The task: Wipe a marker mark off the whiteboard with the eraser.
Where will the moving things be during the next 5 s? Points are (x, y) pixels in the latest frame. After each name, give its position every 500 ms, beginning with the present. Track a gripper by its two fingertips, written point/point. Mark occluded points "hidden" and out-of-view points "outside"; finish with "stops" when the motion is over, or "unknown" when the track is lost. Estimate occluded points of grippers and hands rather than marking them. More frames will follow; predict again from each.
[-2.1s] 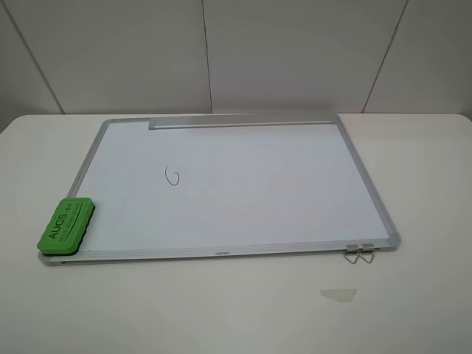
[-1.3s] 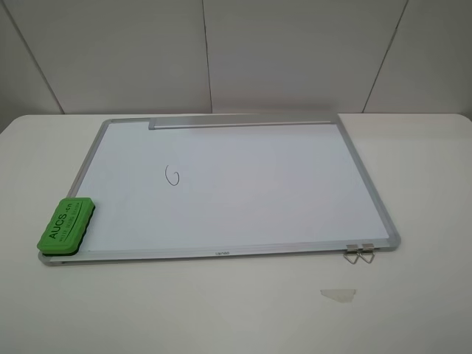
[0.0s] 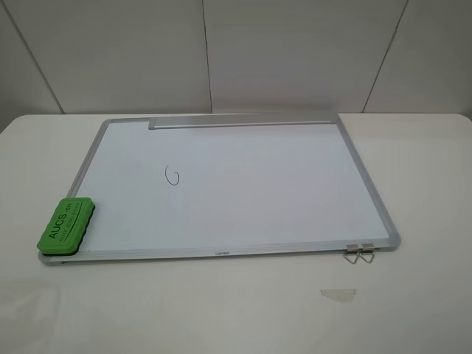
green whiteboard eraser: (66, 226) (66, 226) (66, 226) (66, 226) (66, 226) (66, 226) (69, 226) (69, 226) (67, 213) (81, 170) (130, 137)
black robot gripper: outside (0, 191)/(21, 181) (3, 212)/(48, 201) (17, 220)/(68, 210) (38, 234)/(85, 223) (44, 235)/(91, 224) (48, 235)/(89, 224) (49, 235)/(88, 224) (45, 221)/(85, 210) (59, 176)/(98, 170) (112, 138)/(145, 139)

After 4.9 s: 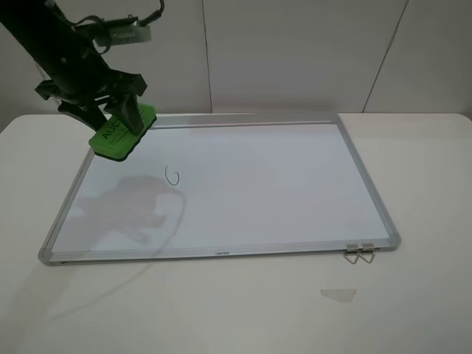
green whiteboard eraser: (123, 133) (164, 157) (176, 169) (176, 173) (171, 169) (165, 162) (165, 163) (163, 163) (161, 164) (141, 154) (107, 142)
black robot gripper: (105, 134)/(139, 135) (148, 155)/(178, 160) (161, 165)/(189, 172) (161, 169)/(188, 177) (156, 166)/(183, 174) (149, 161)/(177, 167) (151, 164)/(179, 170) (148, 164)/(177, 171) (146, 165)/(175, 171) (125, 155)/(155, 162) (89, 145)/(126, 149)

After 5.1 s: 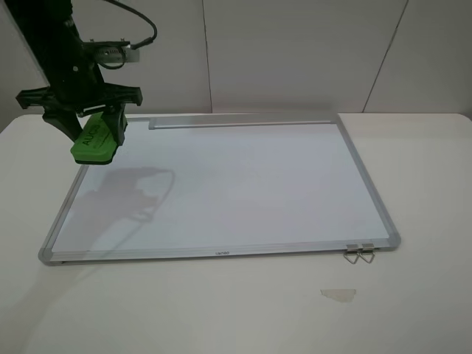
green whiteboard eraser: (99, 139) (80, 216) (78, 221) stops
black robot gripper: (80, 144)/(119, 145) (60, 223)/(102, 219) (57, 229)/(100, 226) (56, 230)/(98, 228) (53, 233)/(100, 230) (43, 228)/(89, 222) (0, 204)/(42, 198) outside outside outside outside

